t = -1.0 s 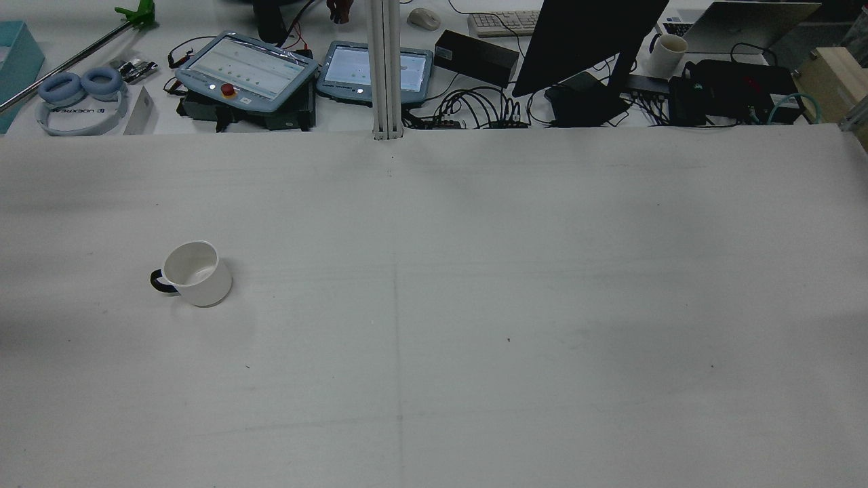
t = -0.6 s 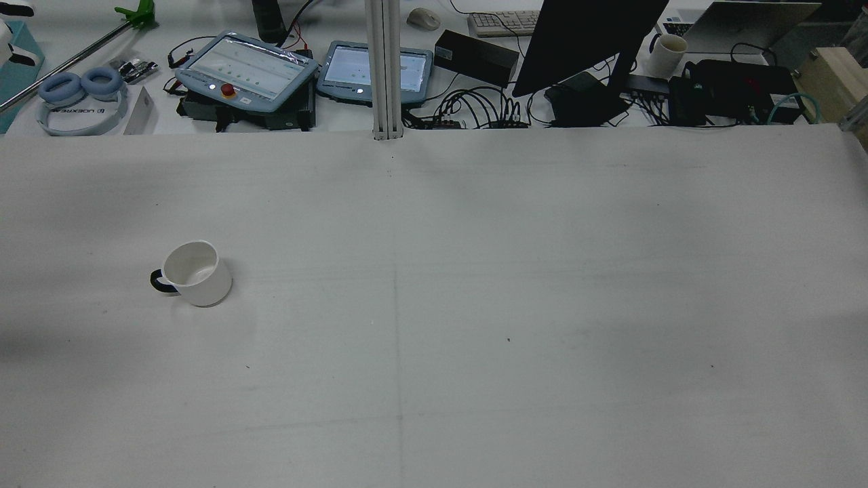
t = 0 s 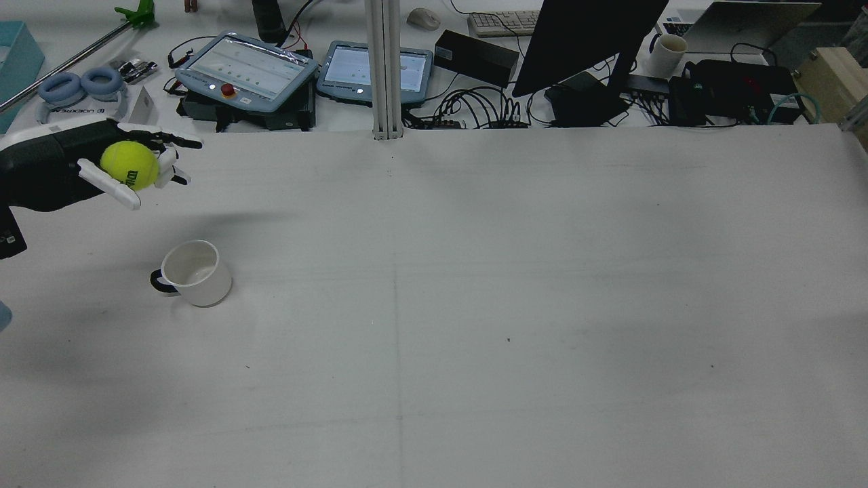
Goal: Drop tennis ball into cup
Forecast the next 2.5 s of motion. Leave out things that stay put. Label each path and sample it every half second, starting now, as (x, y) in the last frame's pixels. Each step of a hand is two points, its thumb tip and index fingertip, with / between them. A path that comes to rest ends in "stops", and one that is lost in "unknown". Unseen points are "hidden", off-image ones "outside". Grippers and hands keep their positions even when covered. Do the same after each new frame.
yellow tennis ball: (129, 167) (155, 201) (183, 254) (194, 274) (201, 271) (201, 271)
robot hand: (138, 206)/(160, 186) (168, 218)/(182, 197) (176, 225)/(214, 189) (155, 185)/(202, 140) (72, 53)/(107, 1) outside

